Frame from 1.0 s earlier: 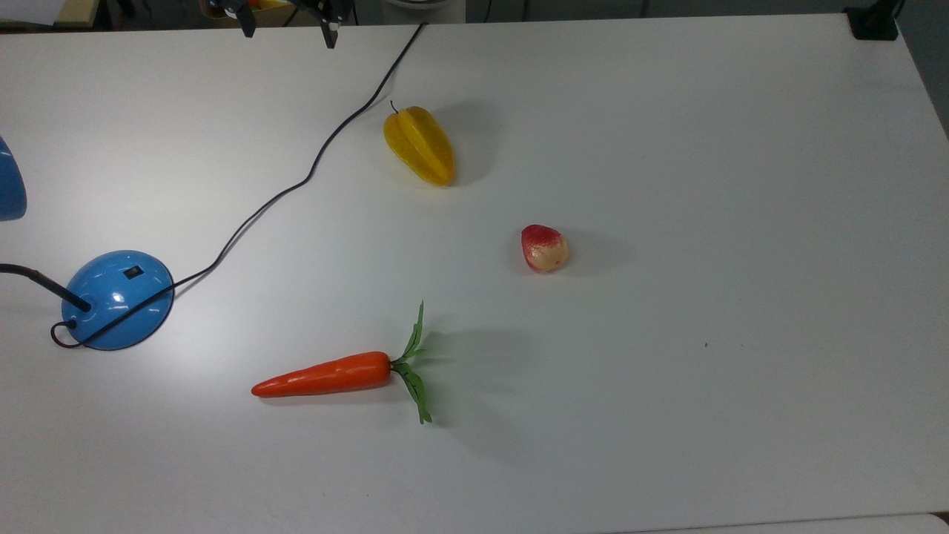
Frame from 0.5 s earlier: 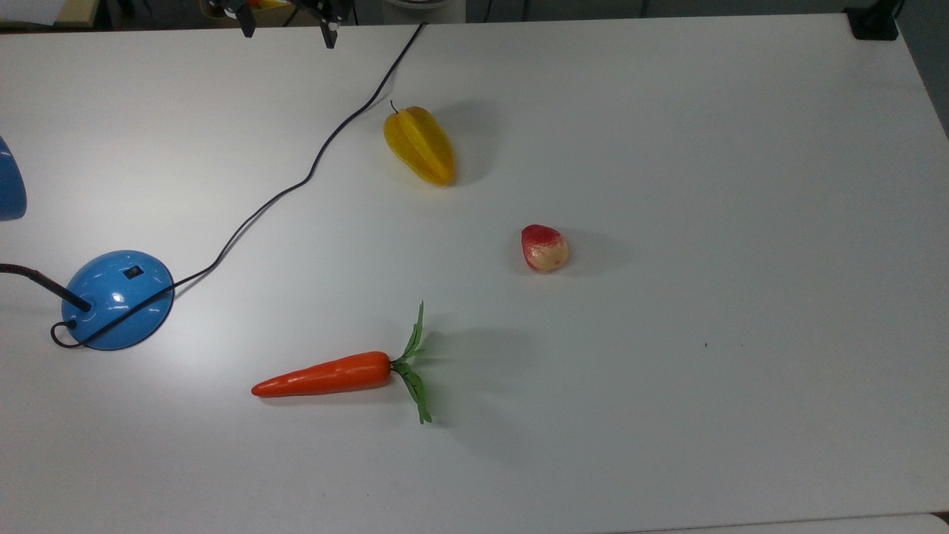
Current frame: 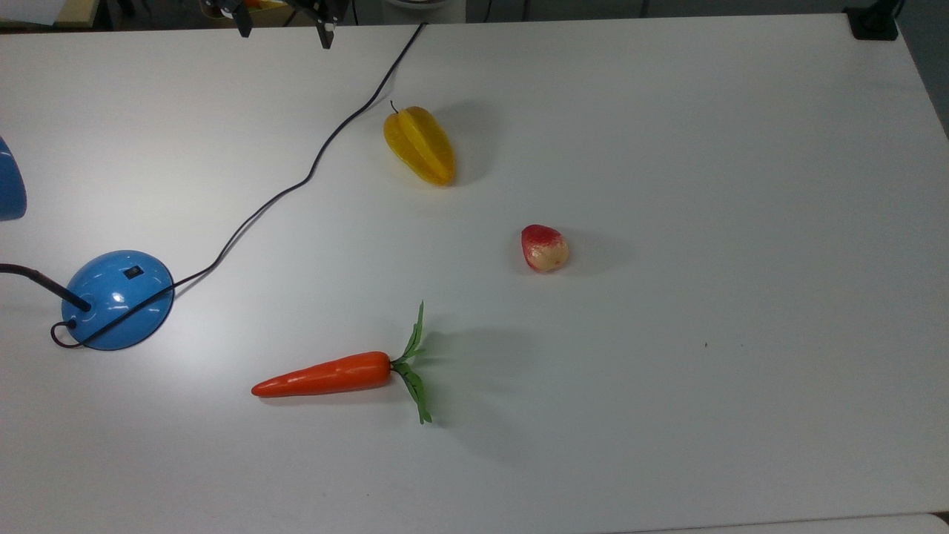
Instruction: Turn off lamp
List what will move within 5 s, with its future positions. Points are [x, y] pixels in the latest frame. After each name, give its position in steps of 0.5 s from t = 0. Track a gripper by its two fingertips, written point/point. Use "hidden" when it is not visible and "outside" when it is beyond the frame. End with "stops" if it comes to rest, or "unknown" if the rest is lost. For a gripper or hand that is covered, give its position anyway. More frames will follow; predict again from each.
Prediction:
gripper: [249, 33]/[324, 45] [257, 38]/[315, 47] [284, 47]/[285, 47] [253, 79]/[254, 79] [195, 151]/[196, 151] [145, 202]/[145, 202] [122, 236]/[123, 236] [120, 258]/[121, 258] [127, 263]/[128, 264] [135, 264]/[135, 264] [143, 261]/[144, 262]

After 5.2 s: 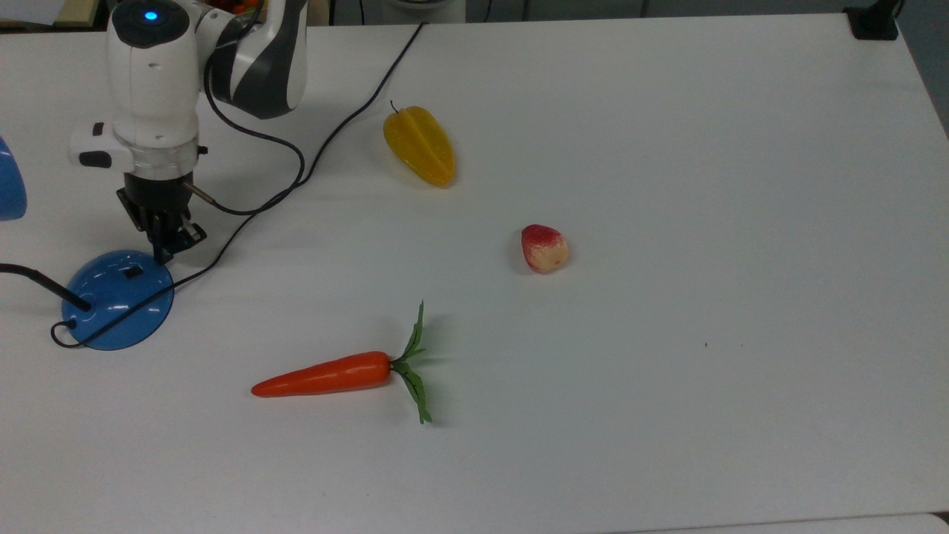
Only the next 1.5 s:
gripper: [163, 257]/[164, 258] [234, 185]/[235, 185] [317, 55]/[319, 55] [299, 28]/[351, 35]

